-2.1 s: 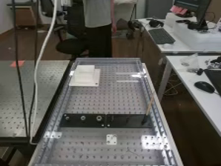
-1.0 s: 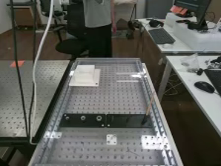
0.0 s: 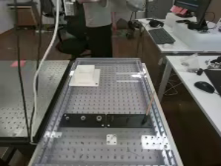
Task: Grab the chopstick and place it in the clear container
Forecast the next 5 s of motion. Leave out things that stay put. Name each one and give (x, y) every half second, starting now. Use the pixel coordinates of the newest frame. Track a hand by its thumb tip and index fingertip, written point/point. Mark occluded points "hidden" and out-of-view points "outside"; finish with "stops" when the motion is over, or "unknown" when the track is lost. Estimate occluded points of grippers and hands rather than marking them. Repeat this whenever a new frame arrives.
five-fingered robot hand: (122, 2)/(147, 1) (129, 27)/(148, 16) (137, 55)/(159, 51) (145, 76)/(173, 85) (150, 87)/(173, 96) (149, 91)/(169, 99) (147, 91)/(166, 99) (148, 90)/(165, 97) (149, 91)/(163, 97) (152, 92)/(164, 97) (153, 94)/(163, 97)
human hand (black glove) on the left: outside outside (124, 7)/(130, 10) (130, 15)/(135, 19) (134, 20)/(141, 24) (134, 21)/(141, 25) (134, 21)/(140, 25) (134, 21)/(140, 25) (135, 21)/(141, 25) stops

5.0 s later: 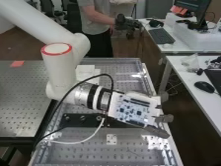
wooden chopstick: hidden hidden hidden hidden hidden hidden (157, 98) (150, 75) (139, 56) (131, 46) (128, 48)
five-fingered robot hand: (153, 94)/(163, 97) (153, 95)/(158, 96) (153, 95)/(157, 96) (153, 94)/(157, 96) (154, 93)/(157, 95) (156, 92)/(159, 93) (159, 84)/(163, 85) (152, 62)/(156, 63) (140, 45)/(144, 44) (131, 37)/(135, 36) (129, 39)/(133, 39)
human hand (black glove) on the left: (136, 22)/(141, 25) (137, 23)/(141, 26) (137, 23)/(141, 26) (137, 23)/(140, 26) (137, 22)/(140, 25) (137, 22)/(140, 24) (135, 12)/(137, 15) (132, 4)/(134, 7) (128, 2)/(131, 4) (126, 3)/(129, 5) (126, 5)/(129, 7)

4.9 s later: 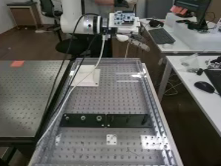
wooden chopstick: (128, 47) (126, 53) (122, 60) (122, 62) (123, 66) (125, 68) (125, 72) (126, 74) (127, 75) stops
five-fingered robot hand: (129, 38)/(133, 37) (127, 45)/(131, 44) (125, 52)/(128, 51) (124, 56)/(128, 55) (126, 62)/(131, 60) (129, 62)/(134, 61) (129, 62)/(139, 66) (131, 47)/(146, 47) (133, 32)/(154, 29) (134, 20)/(158, 14) (126, 17)/(151, 14)
human hand (black glove) on the left: (126, 4)/(129, 7) (125, 7)/(128, 10) (126, 8)/(128, 11) (127, 10)/(129, 13) (128, 12)/(131, 16) (129, 12)/(132, 16) (129, 12)/(133, 15) outside outside outside outside

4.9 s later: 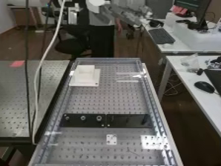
five-fingered robot hand: (126, 16)/(151, 14) (124, 20)/(151, 17) (125, 20)/(151, 17) (126, 19)/(153, 15) (127, 21)/(155, 18) (130, 23)/(157, 21) (132, 23)/(160, 23) (133, 22)/(160, 21) stops
human hand (bare) on the right: (118, 31)/(120, 34) (118, 31)/(121, 34) outside (155, 36)/(163, 37) (155, 36)/(162, 37) (155, 36)/(162, 37) (155, 35)/(163, 36) (156, 35)/(163, 36) (156, 36)/(163, 37) (155, 35)/(162, 36) (155, 34)/(162, 34)

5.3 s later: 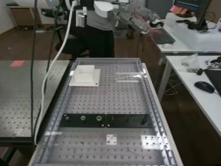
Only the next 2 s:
five-fingered robot hand: (133, 21)/(160, 20) (128, 18)/(155, 16) (123, 14)/(150, 11) (121, 9)/(148, 6) (121, 9)/(148, 6)
human hand (bare) on the right: (155, 34)/(162, 33) (137, 33)/(142, 34) (119, 32)/(122, 36) (117, 35)/(119, 38) (118, 35)/(121, 38)

